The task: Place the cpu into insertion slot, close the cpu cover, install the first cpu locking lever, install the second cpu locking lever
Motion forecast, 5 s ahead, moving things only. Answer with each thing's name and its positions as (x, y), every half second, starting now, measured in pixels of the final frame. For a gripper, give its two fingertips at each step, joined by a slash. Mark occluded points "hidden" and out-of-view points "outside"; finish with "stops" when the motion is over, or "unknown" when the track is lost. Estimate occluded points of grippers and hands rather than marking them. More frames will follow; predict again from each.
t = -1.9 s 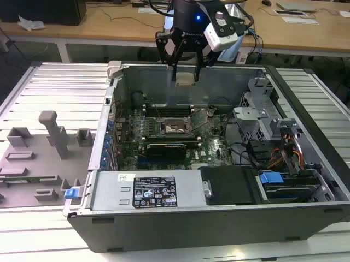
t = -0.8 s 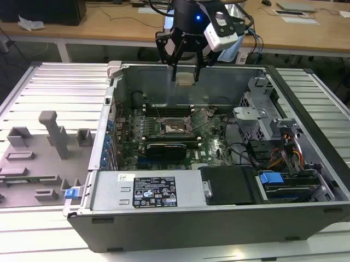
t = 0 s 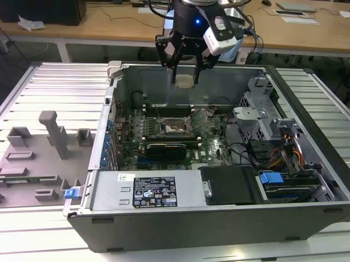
square silver CPU: (184, 81) (184, 85) (183, 88) (183, 90) (182, 91) (182, 93) (182, 94) stops
gripper: (194, 83)/(175, 82) (193, 86)/(175, 86) (192, 90)/(174, 89) (192, 91)/(174, 90) (191, 93)/(173, 92) (191, 94)/(173, 93) (190, 95)/(173, 95) (190, 97)/(173, 96) (191, 98)/(173, 96) stops

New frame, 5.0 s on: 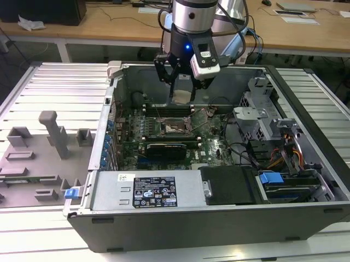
gripper: (191, 100)/(174, 96) (192, 100)/(174, 96) (192, 102)/(176, 96) (192, 103)/(176, 97) (192, 104)/(177, 97) (192, 105)/(178, 97) (192, 106)/(179, 97) (192, 106)/(179, 97) (192, 107)/(181, 97) stops

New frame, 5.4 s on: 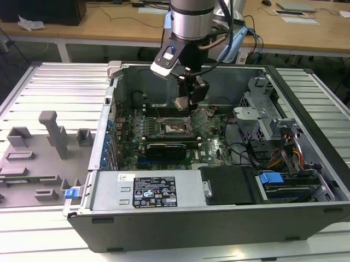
square silver CPU: (183, 103) (184, 103) (184, 104) (184, 105) (183, 107) (182, 108) (181, 110) (180, 112) (180, 113) (179, 116) (177, 119)
gripper: (191, 110)/(184, 98) (191, 111)/(185, 99) (190, 111)/(186, 100) (189, 113)/(187, 101) (188, 114)/(187, 103) (186, 116)/(184, 104) (185, 118)/(183, 106) (185, 119)/(183, 108) (184, 121)/(182, 109) (183, 124)/(181, 113) (181, 126)/(179, 115)

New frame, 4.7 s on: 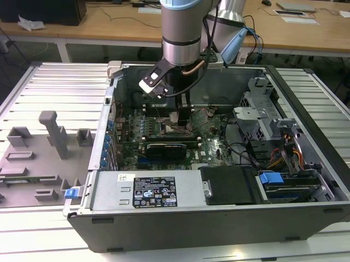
square silver CPU: (178, 117) (177, 119) (177, 121) (176, 121) (176, 122) (175, 122) (175, 123) stops
gripper: (182, 125)/(180, 113) (181, 127)/(179, 115) (180, 128)/(178, 116) (180, 129)/(178, 117) (179, 129)/(178, 117) (179, 129)/(177, 118) (178, 131)/(177, 120) stops

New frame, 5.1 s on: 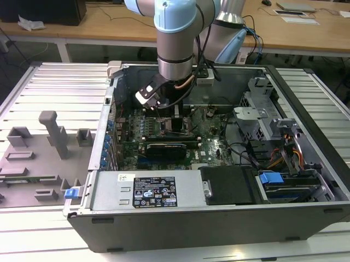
gripper: (177, 133)/(176, 122) (177, 132)/(176, 121) (177, 132)/(176, 121) (177, 133)/(176, 121) (177, 133)/(176, 121) (177, 133)/(176, 120) (177, 133)/(176, 120) (177, 131)/(176, 118) (177, 130)/(176, 119) (177, 128)/(176, 123) (177, 125)/(177, 125)

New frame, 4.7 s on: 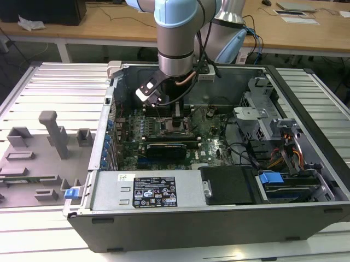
gripper: (177, 126)/(177, 124) (177, 125)/(177, 125) (177, 121)/(177, 121) (178, 116)/(178, 116) (178, 113)/(178, 113) (178, 113)/(178, 113) (178, 113)/(178, 113) (178, 112)/(178, 112) (178, 111)/(178, 111) (178, 111)/(178, 111) (182, 111)/(182, 111)

